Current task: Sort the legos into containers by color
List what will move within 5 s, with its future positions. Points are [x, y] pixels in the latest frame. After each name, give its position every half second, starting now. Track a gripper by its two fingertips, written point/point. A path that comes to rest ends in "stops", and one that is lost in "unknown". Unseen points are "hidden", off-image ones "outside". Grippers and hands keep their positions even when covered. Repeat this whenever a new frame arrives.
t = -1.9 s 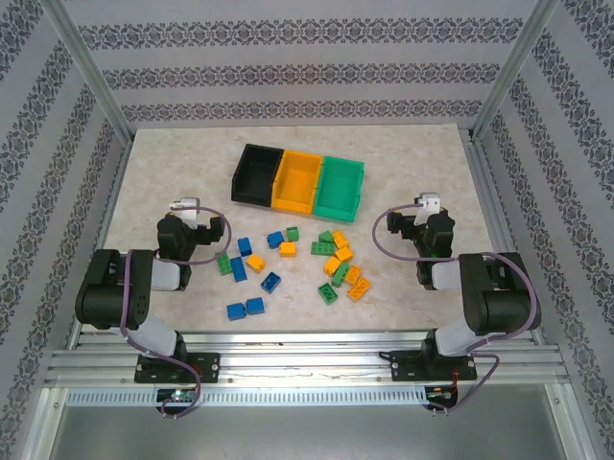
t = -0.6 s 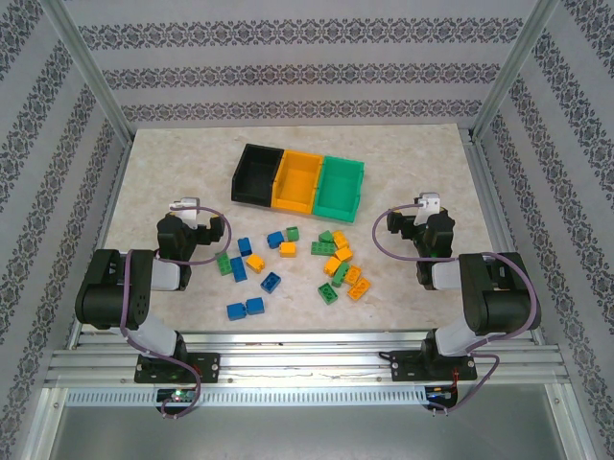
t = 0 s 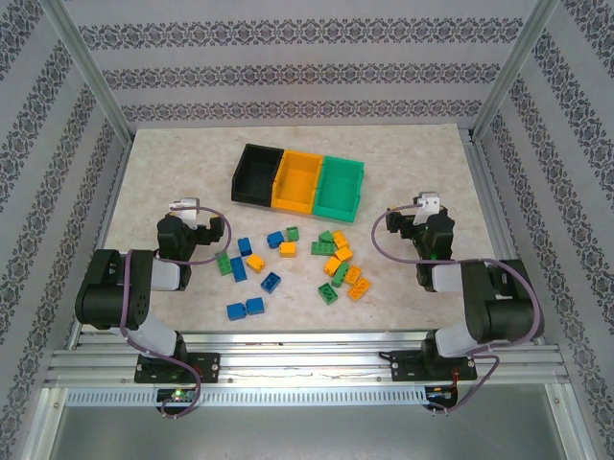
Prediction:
black bin: [257, 175] [257, 175] [257, 175] [264, 177] [269, 181] stops
yellow bin: [297, 182] [297, 182] [297, 182] [304, 182] [310, 184] stops
green bin: [339, 189] [339, 189] [339, 189] [346, 188] [352, 188] stops
robot's left gripper: [185, 212]/[216, 214] [170, 193]/[203, 189] [208, 177]/[231, 167] [240, 188]/[259, 175] [242, 210]/[262, 197] [214, 228]/[238, 218] [211, 226]/[234, 215] [206, 224]/[230, 213] stops
robot's right gripper: [395, 206]/[427, 205] [402, 190]/[434, 194] [352, 213]/[378, 217] [352, 217]/[378, 222] [343, 224]/[368, 227] [272, 267]/[298, 253] [256, 275]/[281, 263] [261, 286]/[281, 274] [263, 275]/[276, 268] [295, 179]/[312, 178] [292, 219]/[313, 214]

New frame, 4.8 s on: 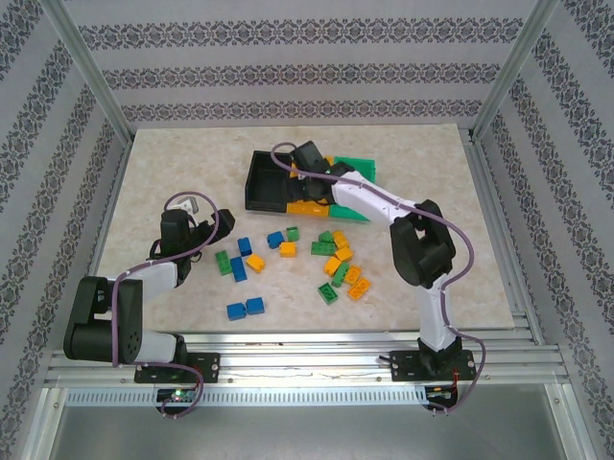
small blue lego brick: [255, 306] hidden hidden hidden [263, 287] hidden hidden [314, 187] stops
robot's right gripper: [290, 192]/[311, 189] [274, 258]/[293, 248] [251, 308]/[265, 287] [253, 315]/[262, 297] [262, 304]/[267, 297] [286, 226]/[293, 223] [302, 183]/[326, 179] [272, 236]/[292, 223] [240, 308]/[252, 288] [229, 321]/[239, 300] [227, 316]/[231, 306]

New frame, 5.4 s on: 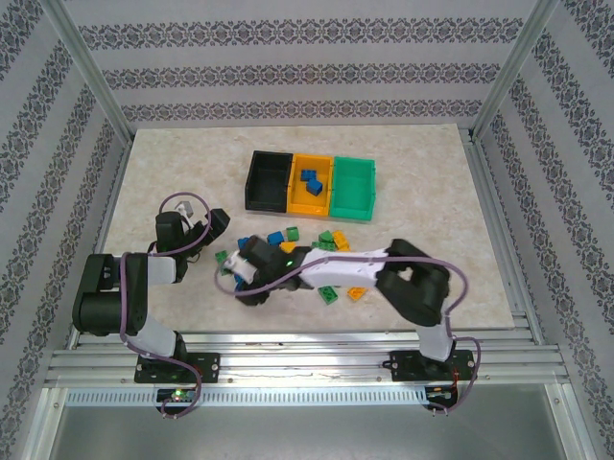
small blue lego brick: [244, 288] hidden hidden [310, 193] stops
robot's left gripper: [207, 231]/[225, 215] [210, 230]/[227, 215] [212, 230]/[228, 216] [224, 220]/[244, 212] [246, 222]/[271, 222] [266, 232]/[293, 243] [315, 242]/[335, 259] [319, 255]/[335, 268] [320, 262]/[336, 274] [323, 259]/[334, 267] [346, 195]/[358, 201]
robot's right gripper: [241, 295]/[246, 288] [296, 197]/[303, 196] [298, 191]/[313, 192] [314, 206]/[331, 202] [324, 224]/[341, 220] [343, 220]/[362, 219] [359, 214]/[377, 216] [366, 211]/[384, 215] stops

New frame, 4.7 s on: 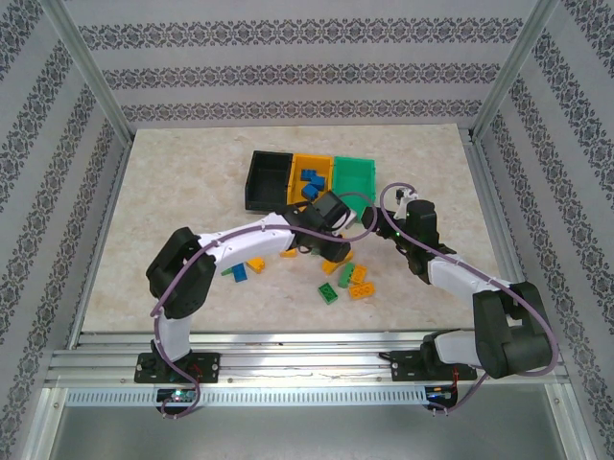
small yellow lego brick: [330, 264] [330, 264] [330, 264] [330, 264] [330, 265] [330, 265] hidden hidden [359, 180] stops
robot's left gripper: [330, 243]/[341, 251] [346, 178]/[360, 184] [337, 197]/[354, 204] [315, 255]/[328, 263] [325, 258]/[337, 267] [332, 252]/[339, 257] [348, 169]/[360, 175] [335, 216]/[349, 225] [336, 235]/[351, 245] [344, 244]/[356, 254] [343, 248]/[352, 255]
robot's right gripper: [366, 210]/[383, 214] [366, 212]/[384, 216] [369, 211]/[386, 215] [371, 211]/[388, 216] [371, 211]/[388, 216] [372, 210]/[389, 216] [375, 211]/[392, 216] [375, 208]/[392, 214] [378, 210]/[395, 215] stops

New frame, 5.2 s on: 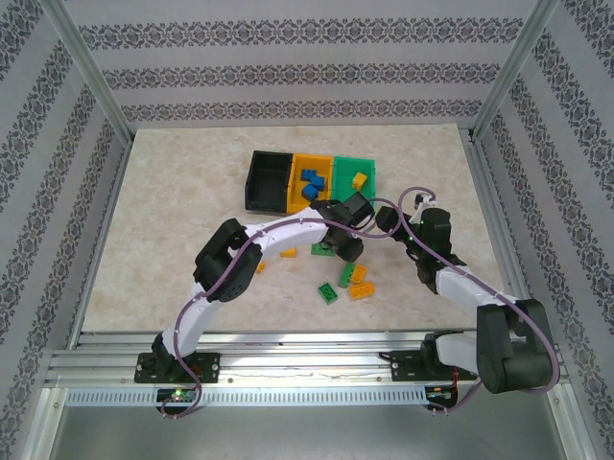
small yellow lego brick: hidden [340, 239] [340, 239] [340, 239] [340, 239] hidden hidden hidden hidden [354, 193] [354, 193]
robot's left gripper: [345, 248]/[352, 254] [354, 182]/[362, 186] [337, 190]/[353, 199] [303, 198]/[321, 203] [290, 216]/[306, 220] [284, 224]/[300, 228] [281, 228]/[297, 232] [282, 231]/[297, 234] [280, 234]/[295, 237] [285, 225]/[300, 228] [287, 227]/[301, 229]
robot's right gripper: [382, 209]/[398, 216] [382, 208]/[398, 215] [377, 211]/[393, 218] [353, 212]/[368, 216] [332, 246]/[346, 246] [339, 243]/[355, 241] [335, 240]/[343, 238] [344, 211]/[352, 210] [336, 212]/[353, 211] [356, 275]/[373, 274] [349, 290]/[370, 289]

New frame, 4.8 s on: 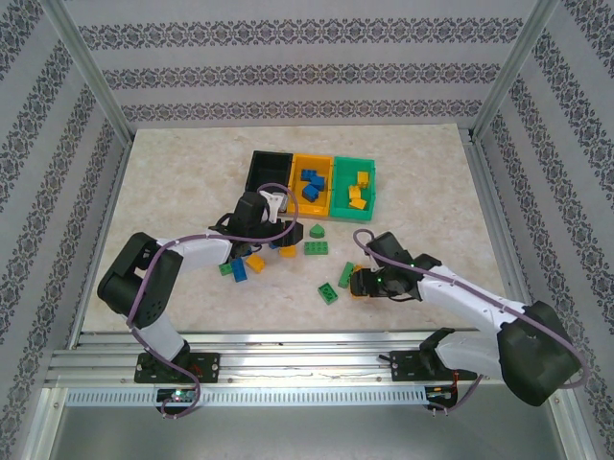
long yellow lego brick: [362, 290] hidden hidden [360, 294] [359, 291] [353, 257] [339, 197] hidden [342, 229] hidden hidden
studded yellow lego brick: [358, 274] hidden hidden hidden hidden [361, 262] stops
robot's left gripper: [287, 227]/[301, 229] [287, 227]/[302, 230] [288, 229]/[302, 231] [288, 229]/[302, 231] [288, 230]/[302, 232] [287, 232]/[301, 234] [286, 230]/[300, 233] [291, 238]/[304, 241] [307, 236]/[320, 239] [312, 235]/[326, 238] [306, 238]/[320, 242]
robot's right gripper: [355, 287]/[371, 287] [343, 288]/[367, 285] [341, 286]/[367, 278] [346, 290]/[370, 287] [350, 291]/[358, 289] [342, 250]/[350, 249] [331, 193]/[338, 193] [327, 179]/[342, 180] [339, 192]/[355, 193] [333, 229]/[352, 227] [341, 252]/[363, 251]

